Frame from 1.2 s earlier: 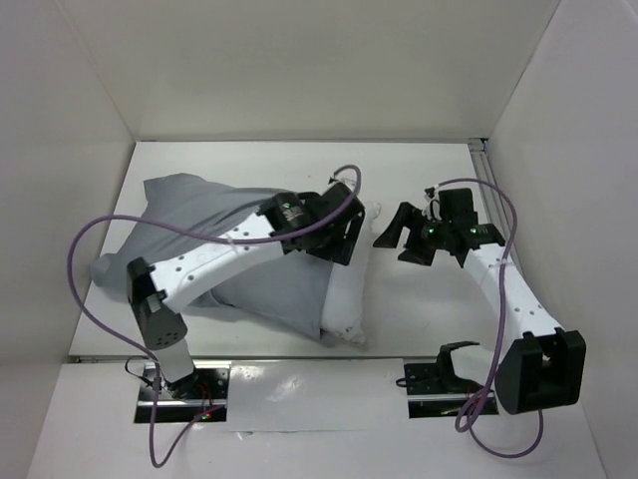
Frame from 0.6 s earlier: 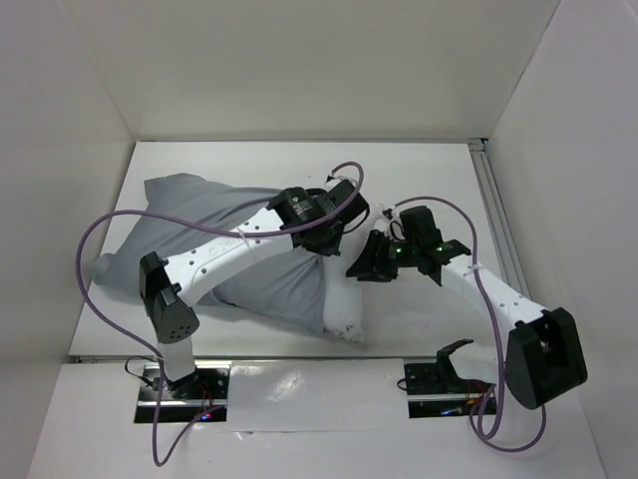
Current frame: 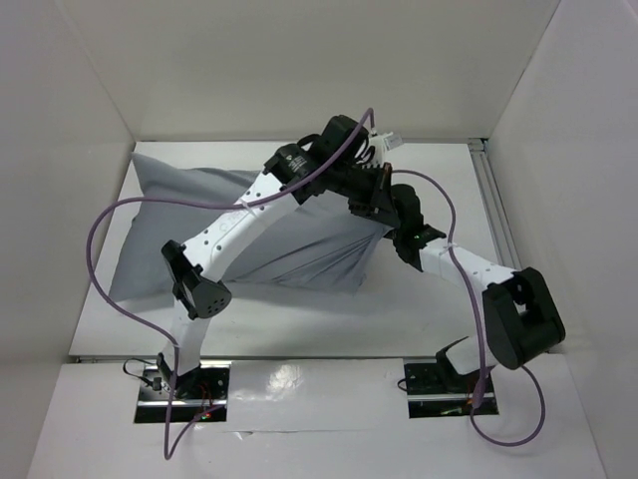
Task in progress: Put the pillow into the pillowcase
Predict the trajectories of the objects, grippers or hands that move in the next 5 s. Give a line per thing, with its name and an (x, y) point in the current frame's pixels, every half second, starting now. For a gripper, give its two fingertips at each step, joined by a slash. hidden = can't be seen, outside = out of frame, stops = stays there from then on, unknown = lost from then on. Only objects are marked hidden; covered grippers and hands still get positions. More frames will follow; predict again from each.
gray pillowcase: (244, 230) (243, 233) (245, 236) (241, 233) (234, 240) (264, 203) (233, 258) (225, 271) (210, 269) (200, 265) (216, 250)
robot's left gripper: (401, 226)/(401, 226) (348, 225)/(375, 234) (224, 265)/(257, 264) (239, 250)/(239, 250) (230, 214)/(230, 214) (251, 160)/(280, 159) (277, 163)/(298, 164) (296, 212)/(322, 219) (247, 258)/(280, 261) (245, 241)/(269, 237) (304, 199)/(332, 207)
robot's right gripper: (321, 228)/(321, 228) (360, 220)/(376, 237) (360, 269)/(381, 279) (338, 268)/(338, 268) (364, 248)/(364, 248) (355, 184)/(378, 197) (407, 180)/(425, 192) (380, 261)/(385, 264) (334, 273)/(354, 282) (343, 223)/(343, 223) (349, 241)/(363, 250)

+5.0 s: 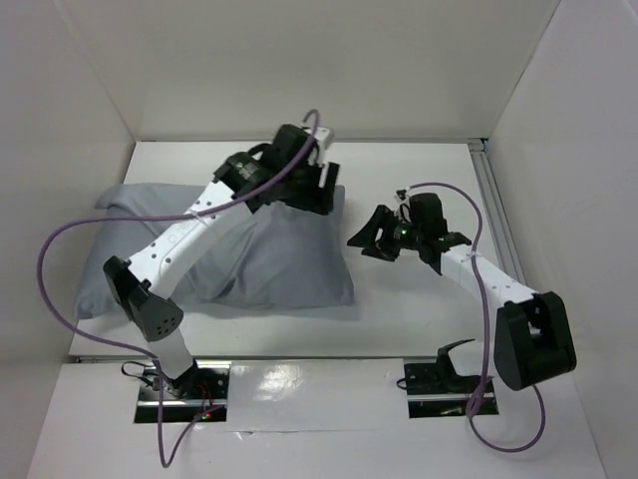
gray pillowcase: (217, 249) (217, 249) (216, 248) (215, 250) (208, 268) (208, 277) (213, 273) (251, 260) (290, 247) (320, 235) (320, 238)
robot's left gripper: (305, 199)/(332, 208) (320, 233)/(344, 247) (332, 228)/(332, 228) (344, 233)/(344, 233) (373, 235)/(373, 235) (371, 232)/(389, 236) (299, 183)/(330, 186) (185, 246)/(218, 234) (210, 245)/(239, 238) (233, 218)/(261, 214) (220, 230)/(248, 226)
robot's right gripper: (349, 241)/(363, 250) (381, 260)/(400, 276) (367, 265)/(378, 274) (338, 248)/(339, 249) (292, 246)/(292, 246) (320, 224)/(326, 235) (378, 218)/(401, 232) (302, 246)/(328, 241) (344, 238)/(344, 238) (412, 234)/(412, 234) (415, 189)/(449, 202)

